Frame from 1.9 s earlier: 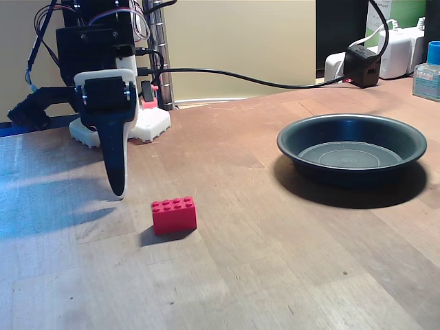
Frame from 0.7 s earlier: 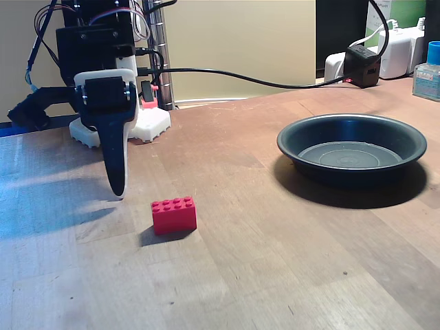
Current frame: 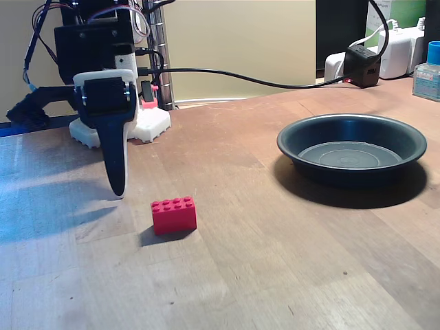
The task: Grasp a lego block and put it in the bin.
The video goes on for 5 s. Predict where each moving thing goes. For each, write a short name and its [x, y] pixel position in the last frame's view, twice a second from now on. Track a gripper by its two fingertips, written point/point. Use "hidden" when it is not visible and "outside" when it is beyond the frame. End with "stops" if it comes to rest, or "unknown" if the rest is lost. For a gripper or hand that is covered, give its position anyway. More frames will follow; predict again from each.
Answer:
red lego block: [174, 216] [174, 216] [174, 216] [174, 216] [174, 216] [174, 216] [168, 203] [165, 193] [191, 156] [250, 120] [304, 117]
black and white gripper: [119, 195]/[120, 197] [132, 146]/[132, 143] [145, 140]/[144, 137] [168, 163]/[162, 154] [184, 194]/[164, 169] [178, 230]/[160, 205] [166, 211]/[160, 203] [163, 203]/[157, 193] [188, 163]/[183, 155] [246, 127]/[243, 120] [301, 123]/[297, 118]

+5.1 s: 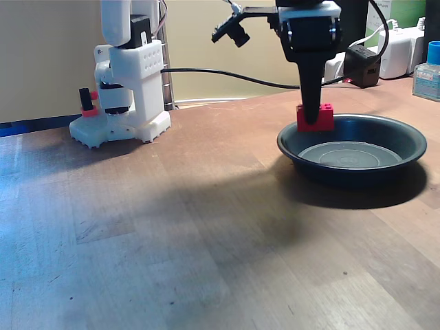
red lego block: [315, 118] [323, 132] [331, 147] [336, 156] stops
black and white gripper: [311, 124]/[308, 118] [322, 132]/[318, 123] [333, 140]/[328, 127] [338, 146]/[332, 132] [340, 91]/[329, 83] [286, 61]/[265, 63] [221, 111]/[208, 113] [155, 162]/[151, 164] [120, 194]/[120, 196] [118, 185]/[119, 196] [118, 185]/[119, 194]

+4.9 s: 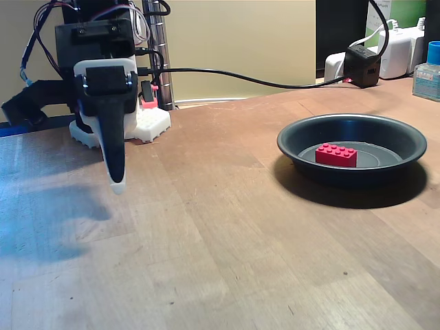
black and white gripper: [118, 182]/[118, 193] [121, 194]/[121, 195] stops

